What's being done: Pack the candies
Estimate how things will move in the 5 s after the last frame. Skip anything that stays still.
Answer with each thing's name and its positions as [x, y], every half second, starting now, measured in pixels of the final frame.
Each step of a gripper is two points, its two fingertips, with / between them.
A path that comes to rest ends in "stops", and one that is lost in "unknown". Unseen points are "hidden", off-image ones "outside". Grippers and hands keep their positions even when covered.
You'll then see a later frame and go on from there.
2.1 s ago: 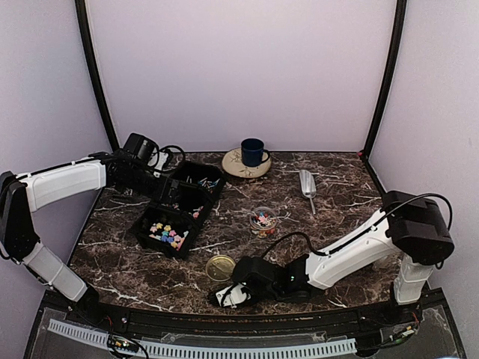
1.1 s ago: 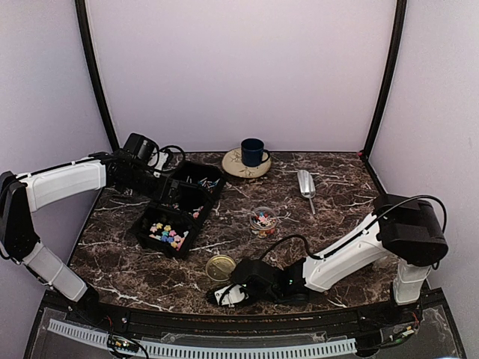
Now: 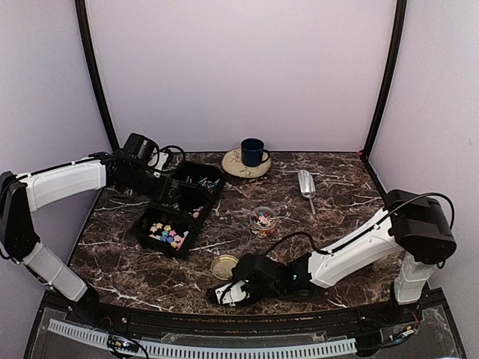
gold jar lid: [225, 268] [225, 261] [225, 254] [249, 267] [249, 273] [248, 276] [248, 276] [248, 276] [247, 278] [251, 282] [253, 278]
robot's right gripper: [230, 279]/[230, 279] [227, 264]/[227, 264] [231, 254]/[231, 254] [240, 249]/[240, 249] [250, 251]/[251, 248] [258, 257]/[262, 252] [253, 266]/[257, 261] [255, 268]/[258, 265] [256, 268]/[257, 267] stops

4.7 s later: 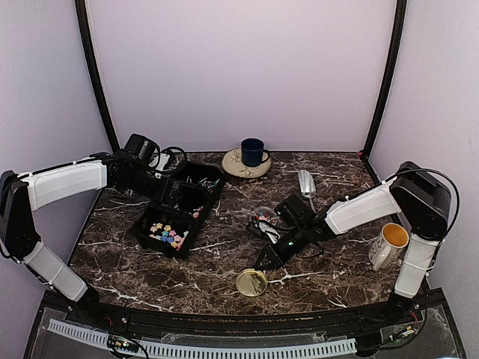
gold jar lid: [251, 283] [255, 273] [258, 265] [263, 261] [263, 261] [263, 261] [264, 263] [271, 256] [290, 238] [316, 229] [327, 229]
robot's right gripper: [256, 268]/[256, 268] [257, 264]/[257, 264] [263, 247]/[263, 247] [278, 231]/[278, 231] [274, 253]/[277, 250] [274, 254]/[276, 252] [274, 255]/[275, 255] [278, 251]/[278, 251] [299, 222]/[299, 222] [324, 212]/[324, 212] [332, 212]/[332, 212]

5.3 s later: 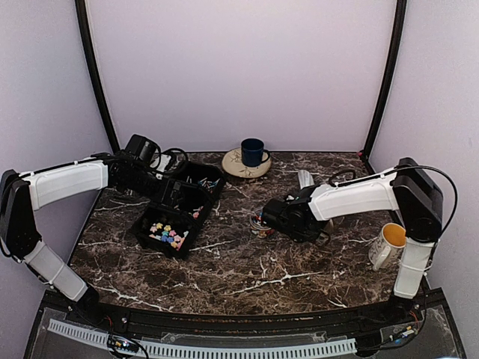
gold jar lid: [324, 230] [318, 233] [316, 236] [317, 240] stops
black three-compartment candy bin: [179, 209] [179, 209] [179, 209] [179, 209] [179, 209] [179, 209] [178, 209] [174, 208] [170, 206] [164, 201] [162, 200]
robot's left gripper: [159, 191]/[184, 199] [159, 191]/[184, 199] [159, 191]/[184, 199] [159, 191]/[184, 199] [164, 186]/[187, 194] [191, 175]/[213, 188] [212, 210]/[237, 218] [212, 215]/[238, 221] [196, 215]/[222, 221] [195, 212]/[219, 221] [228, 219]/[243, 236]
robot's right gripper: [323, 213]/[323, 213] [314, 218]/[314, 218] [304, 228]/[304, 227] [294, 235]/[299, 228] [288, 228]/[299, 218] [293, 215]/[307, 207] [301, 210]/[316, 202] [301, 211]/[317, 202] [299, 212]/[319, 201] [295, 210]/[321, 198] [276, 199]/[299, 192]

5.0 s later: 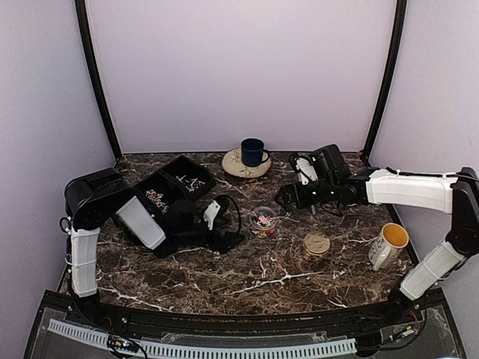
clear jar of candies: [263, 222] [263, 222] [263, 222] [266, 225] [269, 229] stops
robot's left gripper: [228, 219]/[243, 236] [245, 216]/[256, 237] [253, 214]/[263, 237] [259, 216]/[265, 238] [261, 221]/[265, 242] [263, 219]/[266, 242] [264, 219]/[268, 243] [265, 220]/[268, 244] stops
robot's right gripper: [276, 199]/[299, 192] [261, 205]/[281, 201] [265, 202]/[284, 198] [298, 218]/[320, 211] [304, 240]/[328, 231] [305, 242]/[328, 232] [305, 246]/[328, 235] stops

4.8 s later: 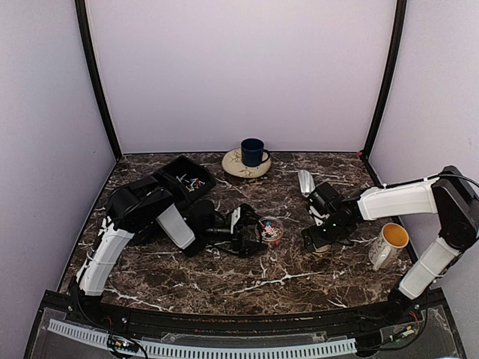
gold jar lid: [317, 242] [317, 242] hidden hidden [269, 223] stops
robot's right gripper: [306, 245]/[329, 236] [307, 244]/[328, 236] [297, 222]/[317, 212] [273, 223]/[288, 206] [263, 234]/[275, 214] [264, 235]/[275, 216] [263, 235]/[275, 215] [262, 233]/[275, 215] [261, 230]/[277, 214] stops

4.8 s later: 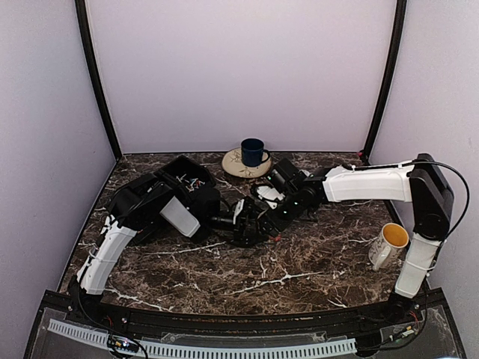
robot's right gripper: [262, 230]/[278, 214] [262, 226]/[283, 214] [263, 227]/[288, 215] [270, 234]/[294, 220] [275, 219]/[297, 205] [266, 207]/[279, 203] [262, 205]/[271, 202] [263, 208]/[270, 206] [264, 208]/[271, 206] [270, 211]/[275, 210] [279, 215]/[282, 213]

